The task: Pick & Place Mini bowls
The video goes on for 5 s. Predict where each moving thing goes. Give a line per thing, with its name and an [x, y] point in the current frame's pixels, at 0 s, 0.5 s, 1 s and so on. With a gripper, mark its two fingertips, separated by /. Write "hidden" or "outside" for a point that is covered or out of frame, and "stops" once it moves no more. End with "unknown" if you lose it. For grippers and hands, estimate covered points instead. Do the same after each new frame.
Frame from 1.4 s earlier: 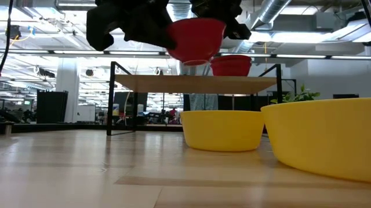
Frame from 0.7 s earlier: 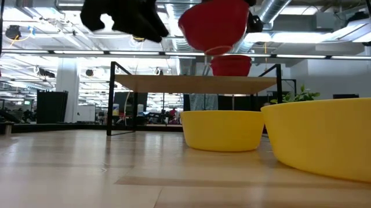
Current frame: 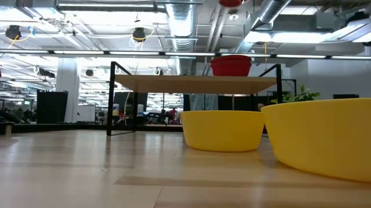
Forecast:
red mini bowl: [231, 0] [230, 0] [229, 0] [228, 0] [228, 31] [230, 50] [231, 55] [231, 56] [231, 58] [231, 58] [231, 63]
robot's right gripper: outside outside outside [229, 2]/[229, 2] [236, 38]/[236, 38] [239, 53]/[239, 53] [239, 60]/[239, 60] [239, 61]/[239, 61] [239, 61]/[239, 61] [239, 61]/[239, 61] [240, 60]/[242, 62]

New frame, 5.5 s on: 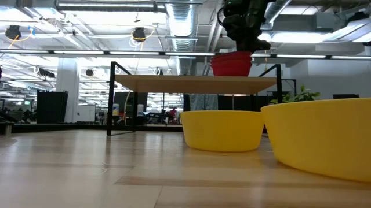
robot's right gripper: [239, 60]/[243, 62] [240, 60]/[246, 63] [239, 55]/[245, 59] [245, 53]/[249, 55] [243, 50]/[243, 50] [249, 51]/[249, 51] [244, 44]/[244, 44] [235, 23]/[235, 23] [249, 39]/[249, 39] [257, 53]/[257, 53] [259, 54]/[259, 54]

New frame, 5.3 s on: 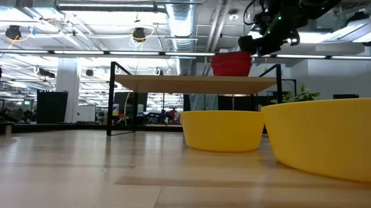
yellow mini bowl: [222, 131] [222, 131] [222, 131] [222, 131] [222, 131] [222, 131] [222, 131] [222, 131] [218, 128] [204, 129] [200, 125]
robot's left gripper: outside outside outside outside [162, 15]/[156, 5] [182, 82]/[177, 79] [185, 94]/[178, 96] [188, 95]/[179, 99] [187, 125]/[176, 133] [190, 130]/[180, 138] [182, 132]/[181, 133]
robot's right gripper: [260, 55]/[260, 55] [259, 53]/[259, 53] [246, 9]/[246, 9] outside outside outside [354, 30]/[354, 30] [354, 41]/[354, 41] stops

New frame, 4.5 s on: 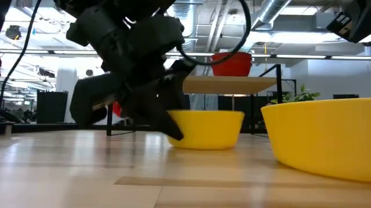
yellow mini bowl: [204, 129] [200, 125] [200, 86] [180, 9] [162, 18] [156, 40] [159, 51] [161, 52] [159, 60] [163, 60] [162, 63]
robot's left gripper: [190, 130]/[180, 138] [182, 132]/[181, 133] [192, 103]/[191, 104] [190, 4]/[190, 4] [175, 5]/[175, 4] [168, 33]/[168, 33] [161, 48]/[161, 48] [159, 51]/[159, 51] [158, 57]/[158, 56] [164, 57]/[163, 57] [163, 64]/[162, 64]
robot's right gripper: [354, 41]/[354, 41] [354, 41]/[354, 41] [354, 41]/[354, 41] [354, 42]/[354, 42] [350, 42]/[350, 42] [345, 42]/[345, 42] [298, 33]/[298, 33] outside outside outside outside

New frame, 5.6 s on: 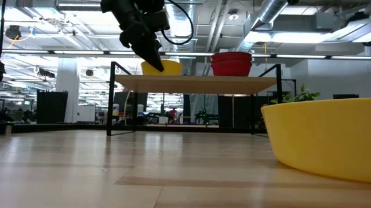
robot's left gripper: [161, 71]/[161, 71] [162, 71]/[161, 71] [162, 69]/[160, 69] [158, 48]/[157, 46] [153, 14]/[149, 7] [151, 2]/outside outside outside outside outside outside
robot's right gripper: outside outside outside outside outside outside [339, 35]/[339, 35] [346, 36]/[346, 36] [365, 47]/[365, 47] outside outside

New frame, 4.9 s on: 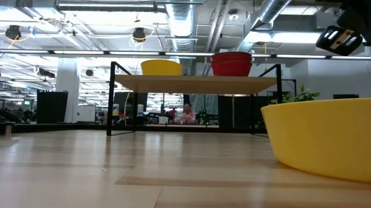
yellow mini bowl: hidden hidden hidden hidden hidden hidden hidden hidden [329, 69] [297, 39] [264, 17]
robot's right gripper: outside outside/[368, 63] outside outside outside outside outside outside [370, 63]/[370, 63] [323, 7]/[323, 8] outside

